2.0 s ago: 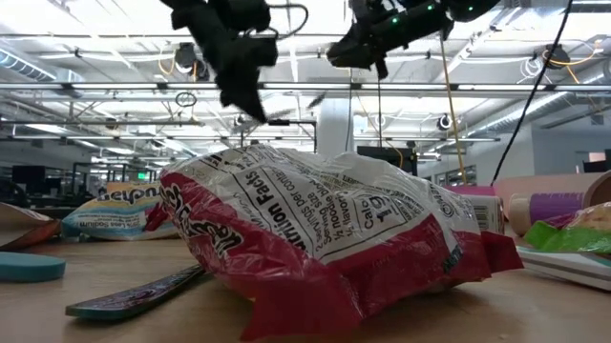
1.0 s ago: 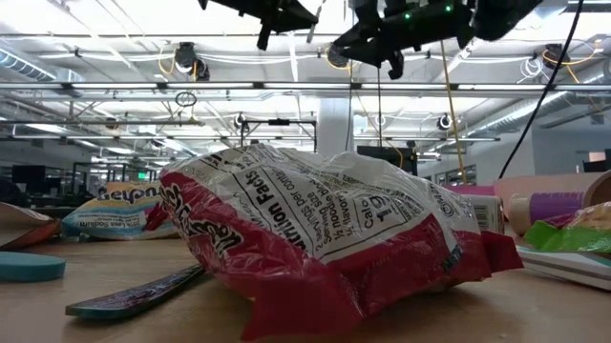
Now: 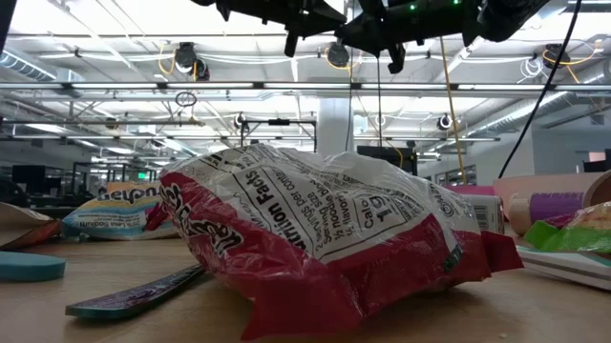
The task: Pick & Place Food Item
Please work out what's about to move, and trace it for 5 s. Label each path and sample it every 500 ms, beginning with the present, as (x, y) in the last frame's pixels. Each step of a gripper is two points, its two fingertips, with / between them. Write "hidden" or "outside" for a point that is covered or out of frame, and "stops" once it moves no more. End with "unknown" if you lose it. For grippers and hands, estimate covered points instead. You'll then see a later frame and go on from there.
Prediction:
metal spoon: (345, 15) (345, 15) (344, 16) (339, 23) (339, 25) (340, 27) (341, 28) (337, 39) (333, 51) (330, 61) (334, 59)
robot's left gripper: (346, 21)/(347, 19) (345, 24)/(346, 19) (336, 20)/(337, 2) (329, 17)/outside (330, 16)/outside (330, 12)/outside (329, 7)/(329, 6) (327, 12)/(327, 12) (321, 42)/(321, 42) (316, 50)/(316, 49) (314, 51)/(315, 51)
robot's right gripper: (337, 38)/(338, 40) (337, 39)/(338, 41) (338, 32)/(339, 34) (340, 40)/(340, 43) (343, 36)/(343, 39) (345, 40)/(345, 43) (345, 40)/(345, 44) (345, 36)/(344, 51) outside/(351, 12) outside (331, 18)/(338, 23)

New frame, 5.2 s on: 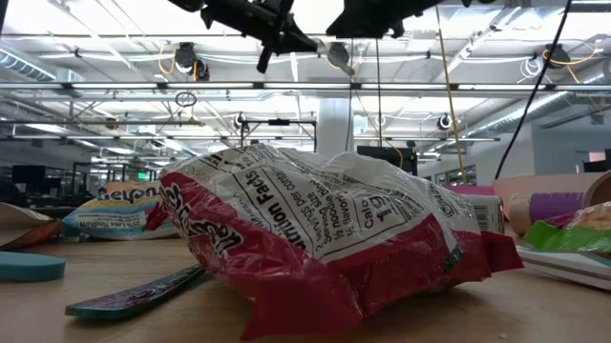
metal spoon: (335, 58) (338, 55) (341, 54) (344, 52) (345, 41) (365, 53) (396, 113) (418, 161) hidden hidden hidden
robot's left gripper: (316, 47)/(317, 46) (318, 45)/(318, 44) (320, 39)/(320, 39) (321, 39)/(322, 37) (317, 39)/(320, 26) outside outside outside outside stops
robot's right gripper: (329, 37)/(337, 39) (338, 56)/(348, 55) (341, 61)/(348, 60) (348, 63)/(350, 62) (347, 53)/(348, 53) (369, 52)/(371, 52) (392, 124)/(392, 124) (423, 164)/(424, 165) (421, 178)/(421, 178) (412, 192)/(413, 192) (423, 197)/(423, 197)

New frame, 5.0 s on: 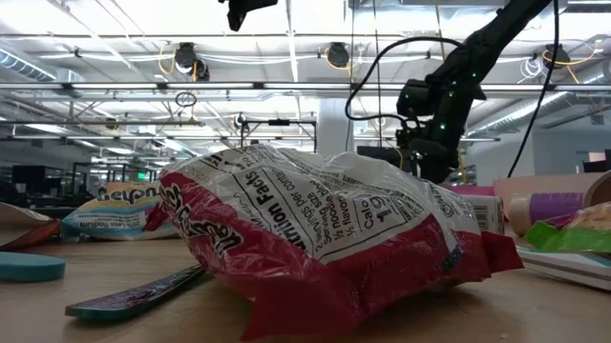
robot's left gripper: (277, 2)/outside (276, 3)/outside (276, 3)/outside (276, 3)/outside (276, 4)/outside (242, 6)/outside (192, 40)/(190, 21) (143, 106)/(139, 86) (101, 163)/(97, 146) (109, 199)/(109, 185) (103, 221)/(104, 208)
robot's right gripper: (423, 197)/(423, 197) (417, 193)/(418, 194) (426, 203)/(427, 203) (427, 208)/(428, 208) (421, 199)/(427, 200) (385, 122)/(391, 129) (341, 84)/(344, 96) (316, 98)/(320, 112) stops

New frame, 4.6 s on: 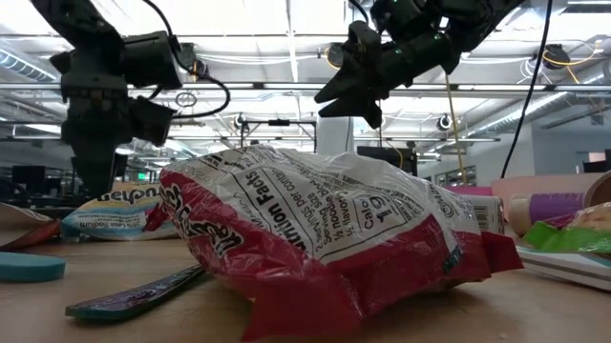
blue and yellow ramen packet: (130, 212) (133, 212) (137, 212) (162, 194) (187, 175) (212, 156) (244, 128) (277, 99) (279, 95) (277, 86) (274, 81)
robot's left gripper: (103, 204)/(103, 192) (106, 222)/(107, 209) (103, 225)/(104, 218) (115, 218)/(115, 218) (152, 178)/(152, 178) (217, 120)/(217, 119) (253, 69)/(253, 69) (272, 51)/(272, 51) (275, 44)/(275, 44) (277, 33)/(277, 33) (277, 30)/(277, 30)
robot's right gripper: (317, 101)/(320, 113) (317, 101)/(320, 113) (317, 101)/(320, 113) (317, 102)/(321, 114) (318, 102)/(321, 114) (318, 102)/(321, 114) (304, 61)/(306, 73) (304, 7)/(307, 18) (306, 21)/(311, 28) (314, 56)/(319, 58) (311, 70)/(318, 71)

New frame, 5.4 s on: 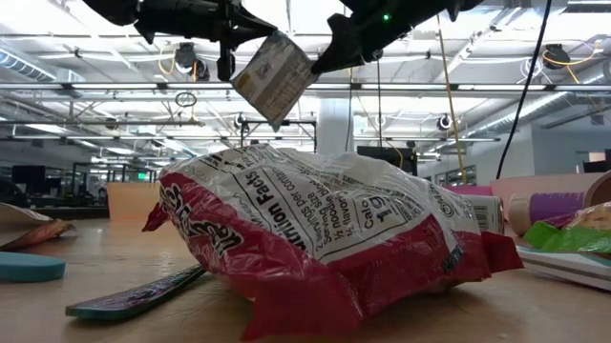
blue and yellow ramen packet: (275, 80) (275, 79) (271, 77) (301, 87) (305, 98) (282, 95) (289, 95) (293, 91) (292, 86) (287, 84) (277, 82)
robot's left gripper: (277, 29)/(277, 29) (277, 29)/(277, 25) (275, 31)/(274, 12) (268, 7)/outside (278, 20)/(277, 1) (286, 52)/(286, 37) (284, 59)/(285, 47) (280, 65)/(282, 56) (279, 64)/(280, 62) (281, 60)/(281, 60) (270, 59)/(270, 59)
robot's right gripper: (315, 72)/(318, 72) (314, 67)/(314, 67) (310, 62)/(310, 62) (304, 57)/(304, 57) (305, 64)/(305, 64) (307, 68)/(307, 68) (305, 60)/(305, 60) (304, 56)/(304, 56) (301, 50)/(301, 50) (301, 50)/(302, 53) (299, 45)/(304, 56)

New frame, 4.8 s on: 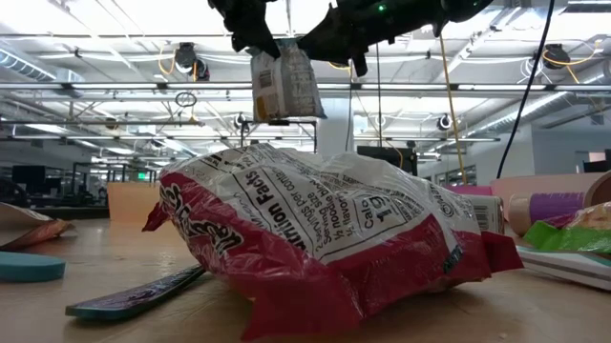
blue and yellow ramen packet: (285, 82) (259, 89) (231, 104) (216, 128) (209, 152) (210, 167) (211, 175) (210, 181) (208, 182) stops
robot's left gripper: (278, 57)/(278, 57) (253, 64)/(253, 64) (230, 84)/(230, 84) (216, 98)/(216, 98) (210, 132)/(211, 132) (212, 144)/(212, 144) (222, 148)/(222, 148) (217, 159)/(218, 158) (222, 151)/(222, 150) (222, 150)/(224, 143) (231, 89)/(235, 79)
robot's right gripper: (299, 47)/(303, 55) (303, 43)/(309, 55) (306, 46)/(312, 57) (307, 50)/(313, 61) (307, 50)/(313, 61) (309, 58)/(315, 68) stops

